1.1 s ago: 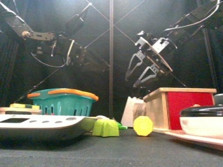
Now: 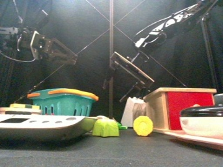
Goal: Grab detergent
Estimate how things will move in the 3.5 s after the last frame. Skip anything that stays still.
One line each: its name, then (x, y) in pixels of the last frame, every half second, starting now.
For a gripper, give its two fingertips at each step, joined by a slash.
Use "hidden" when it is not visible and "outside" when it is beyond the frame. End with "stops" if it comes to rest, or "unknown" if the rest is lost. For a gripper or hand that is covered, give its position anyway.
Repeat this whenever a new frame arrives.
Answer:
left gripper: (77, 56)/(75, 63) (70, 54)/(69, 61) (69, 56)/(68, 63) (69, 57)/(67, 64) (68, 58)/(67, 65) stops
right gripper: (104, 88)/(120, 101) (101, 75)/(118, 89) (98, 87)/(116, 98) (97, 104)/(116, 111) (98, 118)/(118, 124) (100, 121)/(117, 125) (100, 121)/(114, 124) (100, 121)/(113, 123)

